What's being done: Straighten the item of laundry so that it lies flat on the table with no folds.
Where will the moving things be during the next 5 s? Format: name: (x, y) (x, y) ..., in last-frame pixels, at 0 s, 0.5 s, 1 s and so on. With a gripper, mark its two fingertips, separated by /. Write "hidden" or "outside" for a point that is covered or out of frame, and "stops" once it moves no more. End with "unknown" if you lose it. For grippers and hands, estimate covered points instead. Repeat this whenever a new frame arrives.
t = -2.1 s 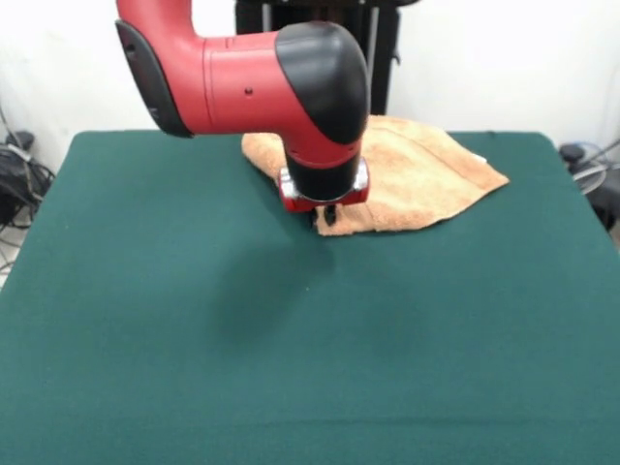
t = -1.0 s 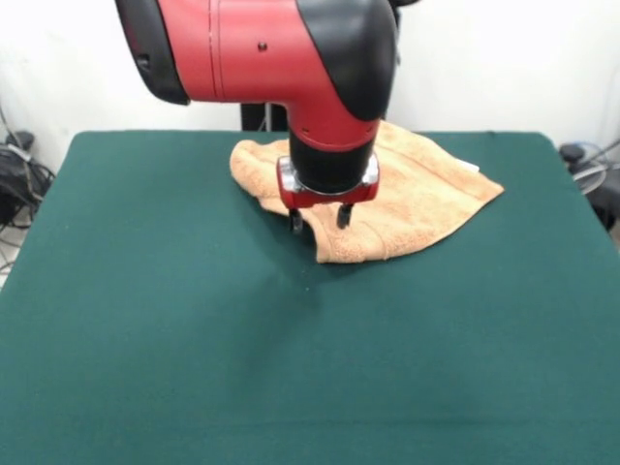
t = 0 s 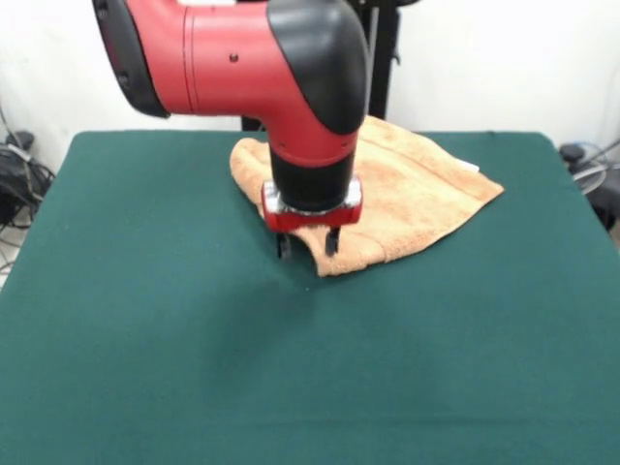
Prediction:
orange towel: (360, 188) (356, 192) (356, 194) (356, 194) (356, 194) (355, 191) (353, 190) (350, 191) (349, 192) stops
gripper: (327, 264)/(293, 268) (328, 282)/(294, 287) (322, 283)/(317, 284) (319, 283)/(319, 283) (319, 282)/(319, 282) (313, 269)/(313, 269) (307, 263)/(307, 263) (297, 261)/(297, 261) (297, 267)/(297, 267) (296, 270)/(296, 270) (297, 272)/(297, 272)

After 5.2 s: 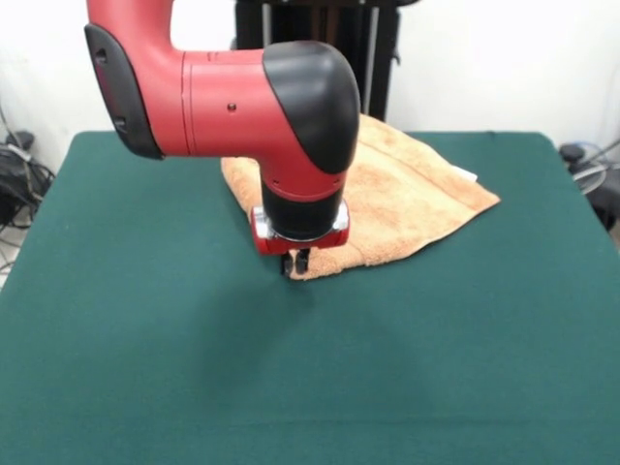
orange towel: (348, 196) (348, 196) (348, 197) (348, 200) (346, 207) (339, 220) (333, 234) (332, 236) (331, 235) (332, 235) (328, 230)
gripper: (297, 272)/(297, 272) (302, 271)/(302, 271) (302, 271)/(302, 271) (303, 268)/(303, 268) (302, 257)/(302, 257) (294, 284)/(294, 284) (292, 331)/(292, 331) (297, 329)/(297, 329) (315, 313)/(287, 317) (305, 314)/(298, 315) (285, 299)/(285, 299)

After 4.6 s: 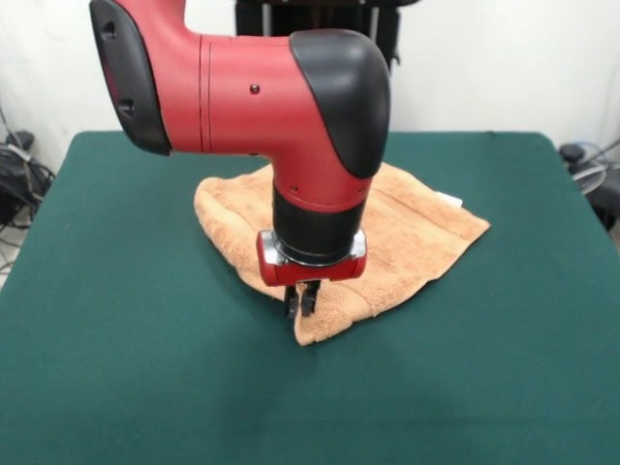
orange towel: (332, 234) (326, 228) (322, 232) stops
gripper: (302, 314)/(302, 314) (278, 291)/(278, 291) (237, 250)/(229, 251) (259, 243)/(224, 246) (260, 244)/(225, 247) (266, 238)/(231, 241) (246, 208)/(211, 210) (196, 203)/(162, 203) (201, 227)/(170, 229) stops

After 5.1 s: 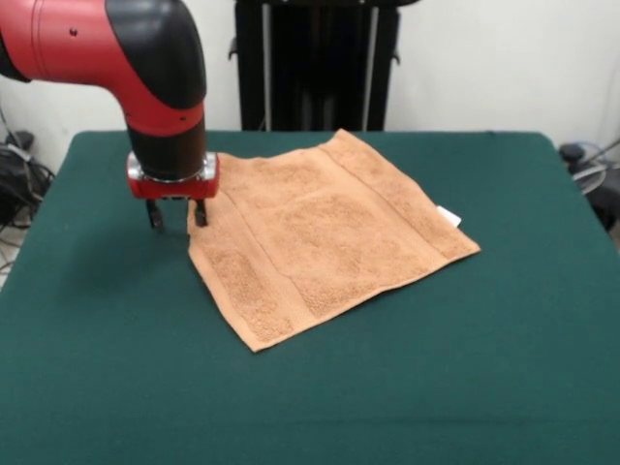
gripper: (200, 227)/(169, 228) (200, 227)/(197, 227) (199, 227)/(199, 227) (199, 227)/(199, 227) (185, 218)/(185, 218) (141, 211)/(141, 211) (135, 215)/(135, 215) (139, 217)/(139, 217) (141, 217)/(141, 217) (160, 217)/(160, 217) (188, 212)/(188, 212)

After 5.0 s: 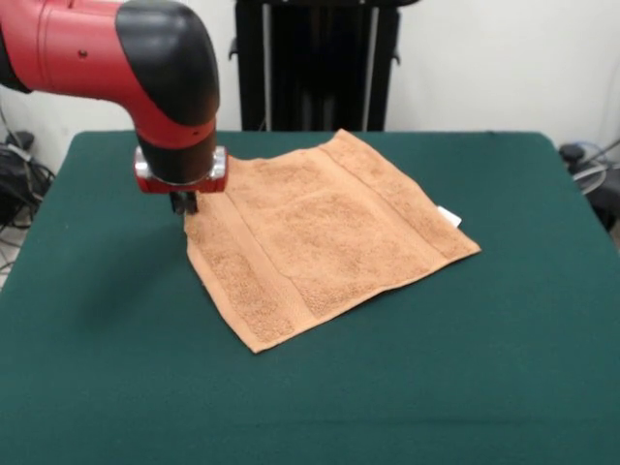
gripper: (189, 212)/(189, 212) (194, 215)/(194, 215) (197, 215)/(166, 216) (197, 215)/(166, 216) (198, 203)/(167, 204) (201, 196)/(169, 197) (215, 202)/(184, 204) (226, 211)/(196, 213) (226, 211)/(196, 213) (213, 212)/(210, 212) (213, 212)/(211, 212)

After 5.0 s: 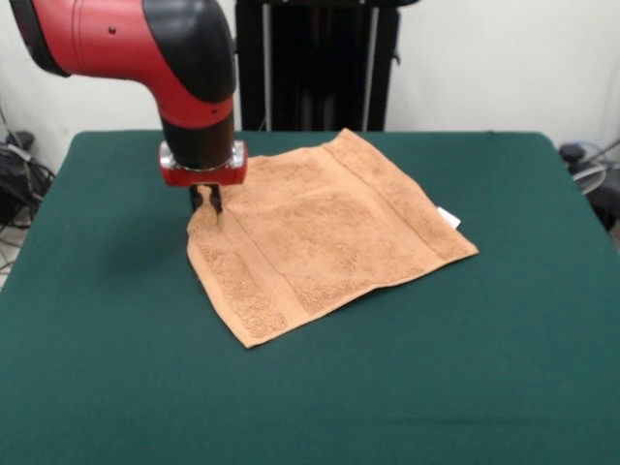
orange towel: (317, 233) (318, 233) (319, 232) (323, 232) (325, 231) (331, 231) (331, 226) (309, 220) (283, 217) (277, 217) (252, 228)
gripper: (213, 212)/(210, 212) (214, 211)/(212, 211) (214, 205)/(212, 205) (235, 196)/(232, 196) (239, 187)/(236, 187) (240, 180)/(237, 180) (273, 167)/(270, 167) (251, 129)/(248, 128) (227, 118)/(224, 117) (221, 117)/(218, 116) (194, 124)/(191, 123)

